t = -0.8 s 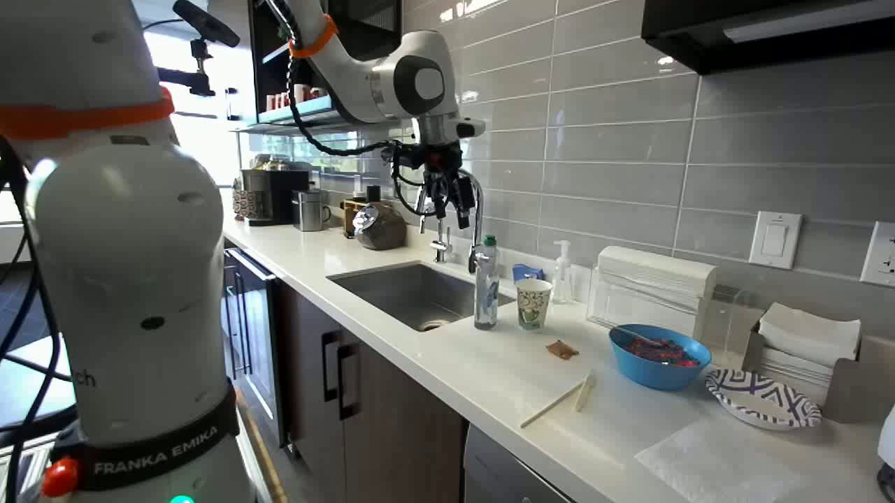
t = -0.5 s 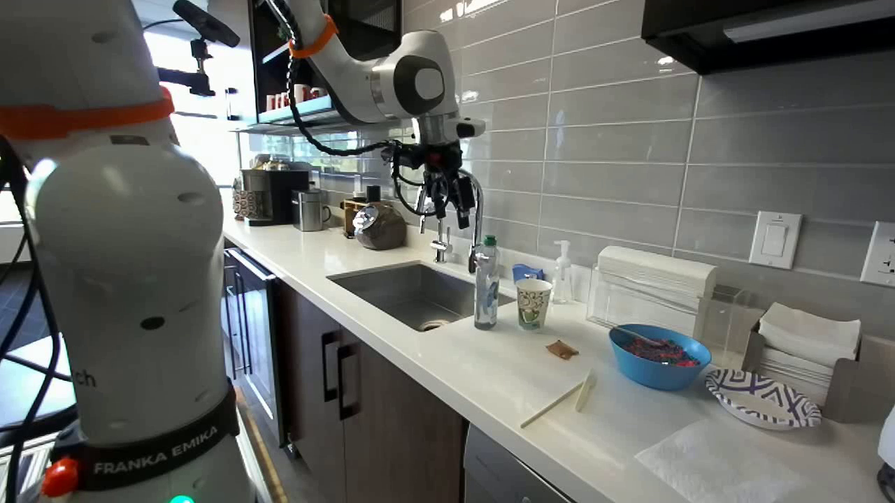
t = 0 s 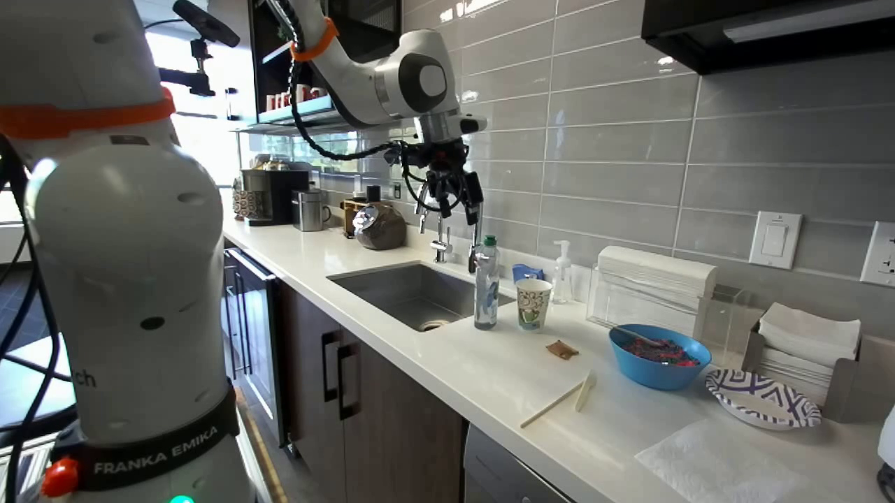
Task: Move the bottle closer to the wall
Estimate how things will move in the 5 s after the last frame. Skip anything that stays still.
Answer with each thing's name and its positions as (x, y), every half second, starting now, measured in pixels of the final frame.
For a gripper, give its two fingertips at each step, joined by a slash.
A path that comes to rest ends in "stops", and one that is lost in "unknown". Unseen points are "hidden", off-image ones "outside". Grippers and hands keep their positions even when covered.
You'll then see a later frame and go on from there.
clear plastic bottle with green cap: (485, 285) (485, 285) (485, 285) (485, 285) (485, 285) (485, 284) (493, 273) (512, 259) (524, 259) (527, 261) (534, 264)
gripper: (473, 223)/(448, 217) (492, 216)/(462, 214) (501, 226)/(468, 224) (500, 234)/(471, 233) (500, 242)/(478, 240) (497, 245)/(484, 244) (504, 233)/(492, 231) (524, 220)/(513, 217) (533, 222)/(523, 220) (535, 225)/(526, 224) (540, 230)/(531, 229)

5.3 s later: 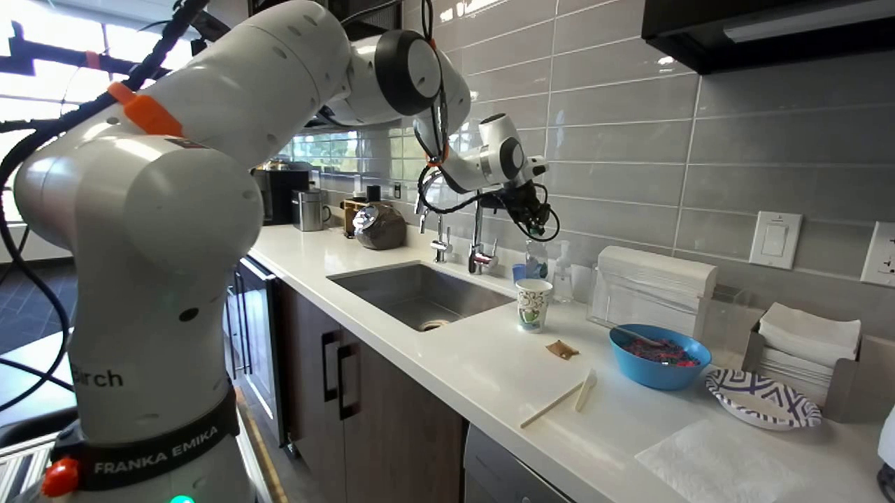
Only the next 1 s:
gripper: (542, 232)/(533, 231) (541, 220)/(519, 218) (507, 222)/(482, 218)

